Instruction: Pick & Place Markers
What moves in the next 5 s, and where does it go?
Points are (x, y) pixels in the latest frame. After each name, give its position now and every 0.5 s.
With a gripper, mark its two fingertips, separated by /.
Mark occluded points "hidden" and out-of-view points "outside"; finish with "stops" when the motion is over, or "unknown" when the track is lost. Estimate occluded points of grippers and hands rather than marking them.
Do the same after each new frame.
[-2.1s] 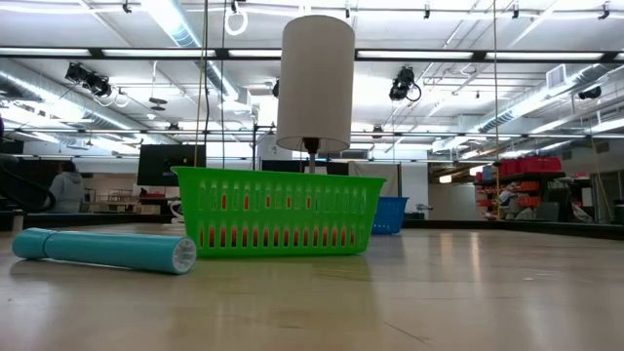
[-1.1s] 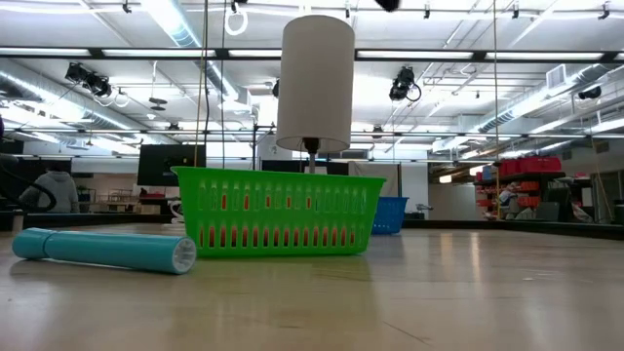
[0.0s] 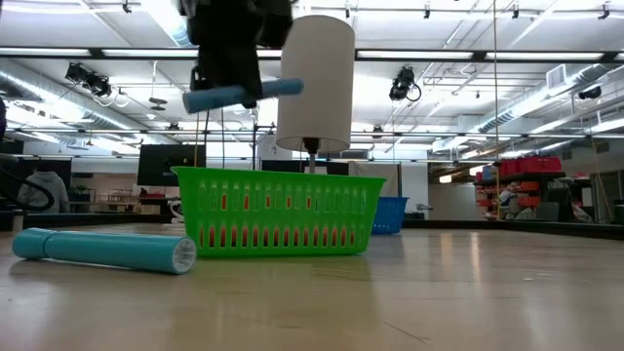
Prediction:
blue flashlight: (243, 94) (257, 130) (272, 167) (272, 183) hidden hidden hidden hidden hidden hidden hidden
robot's left gripper: (254, 98)/(256, 91) (266, 132)/(269, 128) (271, 174)/(273, 172) (273, 188)/(277, 184) (288, 163)/(295, 149) (351, 66)/(358, 43) (353, 45)/(359, 18) (369, 27)/outside (369, 22)/outside (367, 19)/outside outside
robot's right gripper: outside outside outside outside outside (493, 40)/(482, 76) (526, 74)/(503, 115) (530, 82)/(505, 121) (521, 43)/(495, 85) (514, 44)/(490, 82) (510, 108)/(500, 126)

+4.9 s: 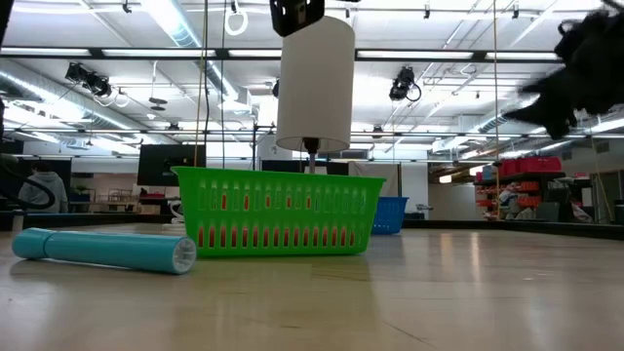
teal flashlight: (104, 251) (104, 251) (104, 251) (104, 251) (104, 251) (104, 251) (104, 251) (104, 251) (104, 251) (84, 227) (67, 129)
robot's left gripper: outside outside outside outside (152, 56)/(127, 16) (146, 64)/(106, 34) (144, 149)/(98, 135) (135, 217)/(87, 217) (111, 263)/(56, 272) (78, 271)/(61, 273) (49, 144)/(28, 137)
robot's right gripper: (515, 88)/(500, 111) (507, 65)/(489, 92) (491, 88)/(479, 107) (487, 107)/(476, 123) stops

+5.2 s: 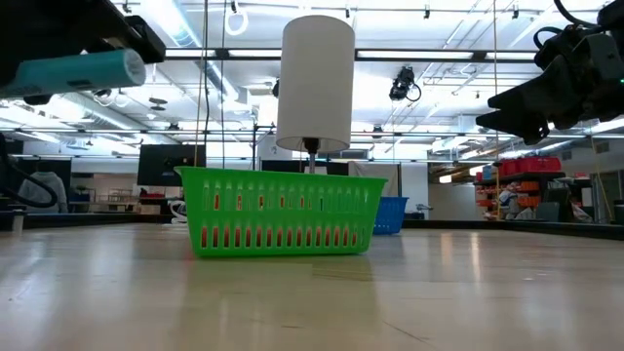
teal flashlight: (64, 75) (143, 93) (221, 110) (261, 150) (272, 190) (276, 203) stops
robot's left gripper: (29, 106)/(8, 97) (59, 102)/(46, 93) (197, 114)/(195, 108) (262, 141)/(265, 137) (261, 214)/(264, 213) (261, 209)/(273, 202) (289, 137)/(301, 116) (260, 99)/(236, 84) (195, 146)/(169, 144) (182, 173)/(160, 172) (212, 193)/(196, 195)

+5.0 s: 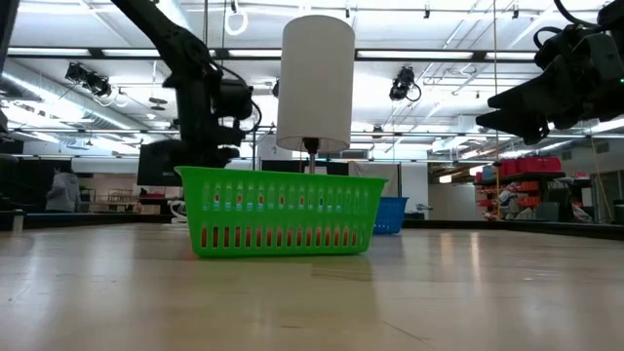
blue flashlight: hidden hidden hidden (203, 187) (191, 167) (183, 152) (208, 142) (249, 127) (268, 142) (263, 185) (265, 197)
robot's left gripper: (212, 193)/(196, 195) (220, 218)/(205, 221) (217, 228)/(207, 228) (207, 212)/(204, 211) (177, 170)/(177, 169) (172, 153)/(172, 152) (178, 152)/(178, 150) (232, 130)/(233, 127) (248, 139)/(250, 136) (253, 195)/(255, 194) (248, 210)/(255, 207)

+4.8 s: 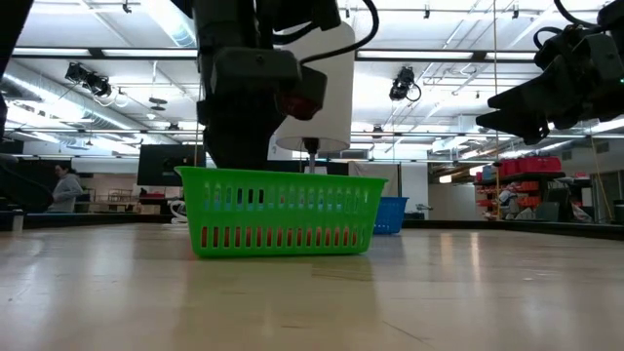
robot's left gripper: (250, 209)/(254, 208) (260, 183)/(267, 174) (229, 128)/(216, 110) (170, 148)/(152, 133) (178, 121)/(169, 102) (178, 118)/(170, 102) (175, 106)/(164, 89) (173, 94)/(162, 79) stops

